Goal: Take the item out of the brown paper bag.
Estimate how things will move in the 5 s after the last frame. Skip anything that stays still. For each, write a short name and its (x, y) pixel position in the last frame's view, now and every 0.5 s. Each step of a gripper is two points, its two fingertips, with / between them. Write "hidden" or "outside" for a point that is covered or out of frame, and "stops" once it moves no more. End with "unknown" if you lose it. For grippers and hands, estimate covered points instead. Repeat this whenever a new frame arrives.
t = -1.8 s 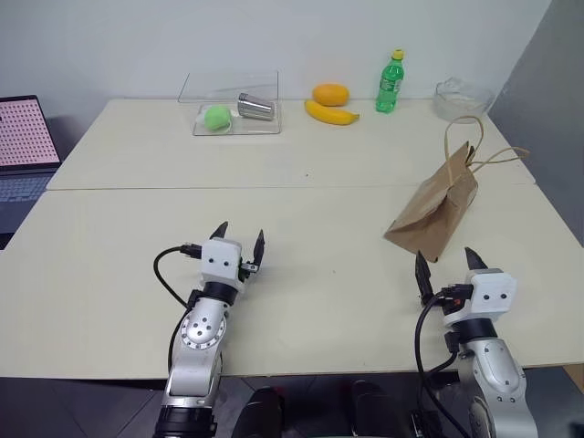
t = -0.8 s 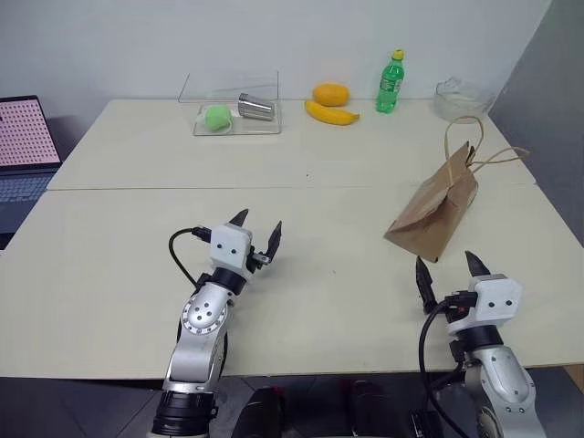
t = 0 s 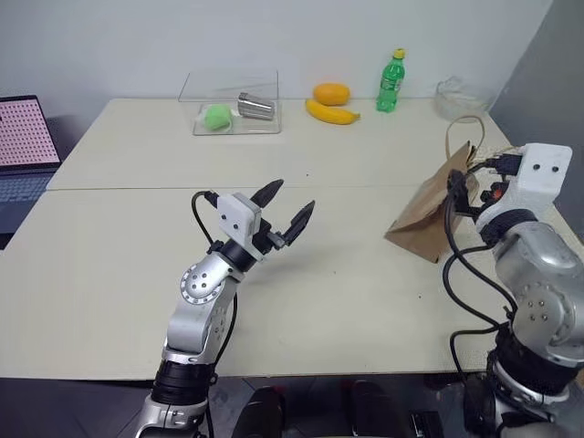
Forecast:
brown paper bag: (436, 206) (436, 206) (436, 206) (436, 206) (434, 201) (401, 194) (359, 187) (330, 169) (308, 164) (298, 168) (308, 181)
left gripper: (284, 180)/(315, 201) (289, 181)/(319, 202) (288, 183)/(318, 203) (291, 181)/(322, 202) (288, 179)/(319, 199) (283, 201)/(310, 224) (279, 223)/(303, 246) (252, 210)/(280, 229) (231, 198)/(266, 215) (228, 193)/(264, 212) (235, 187)/(270, 206)
right gripper: (454, 171)/(505, 166) (425, 172)/(476, 164) (431, 146)/(474, 141) (442, 135)/(459, 131) (442, 119)/(445, 116) (395, 117)/(397, 113) (336, 118)/(337, 113) (308, 96)/(310, 91) (290, 84)/(292, 79) (274, 90)/(276, 87) (291, 119)/(303, 97)

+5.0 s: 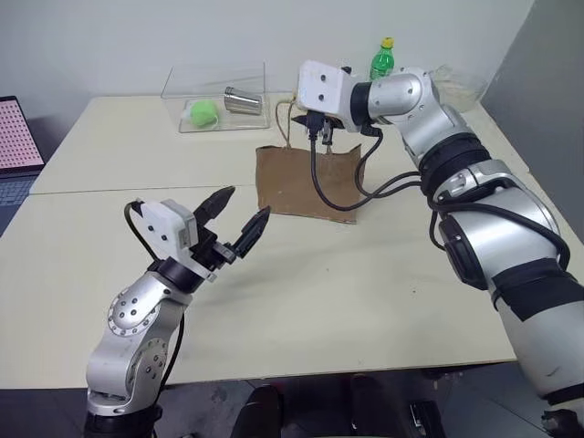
brown paper bag: (308, 181) (315, 182) (317, 183) (317, 183) (310, 189) (302, 216) (301, 239) (302, 240) (302, 240) (303, 240) (309, 230)
left gripper: (235, 187)/(270, 206) (253, 181)/(287, 201) (253, 120)/(263, 128) (270, 120)/(273, 125) (273, 158)/(275, 163) (268, 203)/(268, 209) (264, 237)/(261, 253) (263, 261)/(258, 285) (271, 278)/(266, 302) (298, 283)/(297, 287) (315, 246)/(315, 251)
right gripper: (291, 119)/(303, 97) (353, 132)/(371, 89) (354, 207)/(389, 172) (354, 236)/(396, 206) (355, 248)/(396, 217) (353, 258)/(391, 225) (339, 289)/(371, 250) (331, 322)/(355, 275) (331, 331)/(353, 283) (332, 329)/(353, 282) (307, 334)/(319, 282)

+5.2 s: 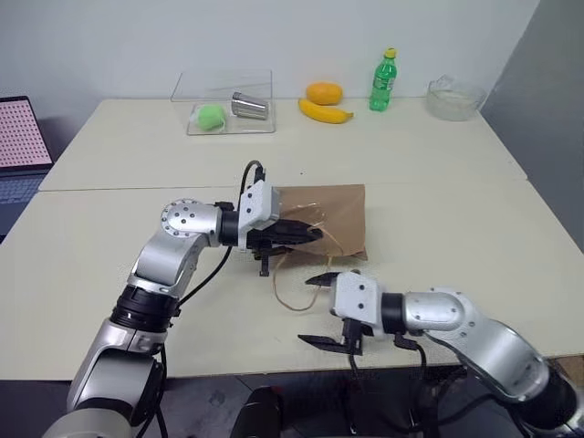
brown paper bag: (311, 225) (311, 228) (311, 214) (313, 214) (313, 214) (318, 213) (337, 209) (344, 211) (350, 214) (348, 218) (344, 223)
left gripper: (322, 232)/(322, 236) (321, 233)/(321, 237) (328, 207)/(328, 212) (330, 210)/(330, 215) (331, 211)/(331, 215) (333, 203)/(333, 207) (337, 169)/(336, 173) (340, 160)/(340, 165) (343, 151)/(343, 156) (340, 164)/(340, 169) (337, 180)/(336, 184)
right gripper: (297, 336)/(305, 282) (300, 308)/(301, 295) (308, 297)/(308, 294) (332, 313)/(334, 278) (319, 279)/(320, 256) (308, 278)/(307, 274) (321, 294)/(320, 290) (325, 297)/(324, 294) (329, 301)/(328, 297) (333, 305)/(332, 302) (337, 310)/(336, 306)

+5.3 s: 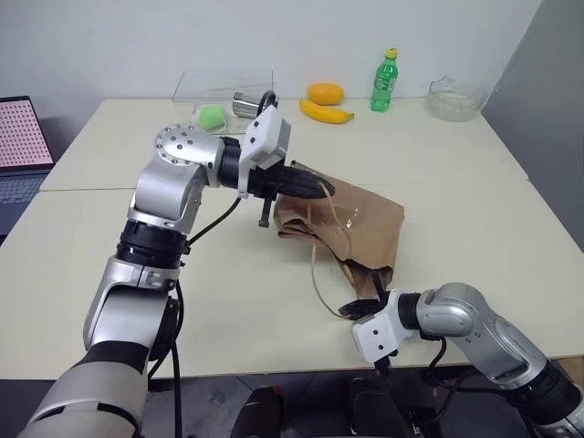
brown paper bag: (342, 225) (325, 241) (323, 242) (326, 240) (335, 232) (346, 225) (331, 230) stops
red ketchup bottle: hidden hidden hidden hidden hidden (354, 232) (341, 234) (337, 233) (335, 236) (337, 235) (337, 232)
left gripper: (335, 189)/(333, 193) (319, 215)/(315, 235) (320, 237)/(313, 254) (338, 228)/(334, 236) (349, 189)/(348, 195) (354, 163)/(354, 168) (354, 128)/(354, 133) (350, 139)/(350, 145) (359, 149)/(359, 155) (363, 150)/(363, 155) (364, 144)/(364, 149)
right gripper: (339, 312)/(339, 308) (338, 314)/(337, 310) (336, 315)/(335, 311) (335, 315)/(334, 311) (336, 315)/(335, 312) (342, 318)/(341, 314) (343, 321)/(341, 318) (332, 311)/(331, 286) (340, 292)/(348, 255) (335, 264)/(346, 231) (327, 248)/(335, 220)

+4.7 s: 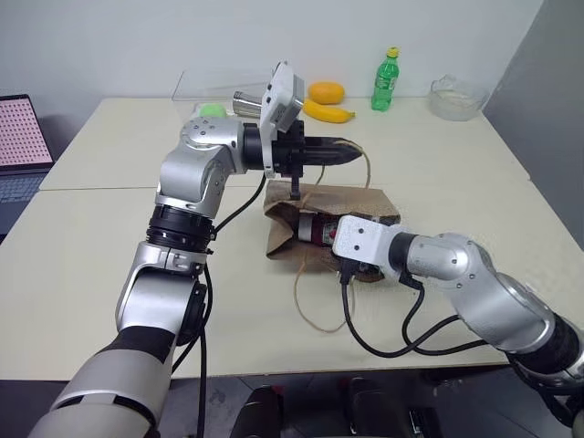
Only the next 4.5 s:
brown paper bag: (329, 230) (329, 230) (328, 237) (324, 235) (319, 232) (328, 227) (316, 225) (317, 224) (315, 218) (309, 214)
red ketchup bottle: (339, 233) (337, 231) (334, 234) (331, 230) (327, 225) (392, 46) (455, 210) (452, 228) stops
left gripper: (362, 149)/(362, 153) (366, 141)/(366, 146) (369, 141)/(369, 145) (360, 142)/(360, 146) (349, 144)/(349, 148) (347, 144)/(347, 149) (344, 144)/(344, 149) (337, 143)/(338, 149) (298, 129)/(306, 142) (246, 110)/(267, 133)
right gripper: (328, 250)/(338, 223) (327, 246)/(334, 219) (328, 245)/(334, 220) (328, 249)/(333, 215) (327, 253)/(332, 208) (367, 66)/(411, 14) (444, 227)/(462, 198) (432, 249)/(451, 213) (375, 245)/(411, 208) (370, 235)/(408, 202)

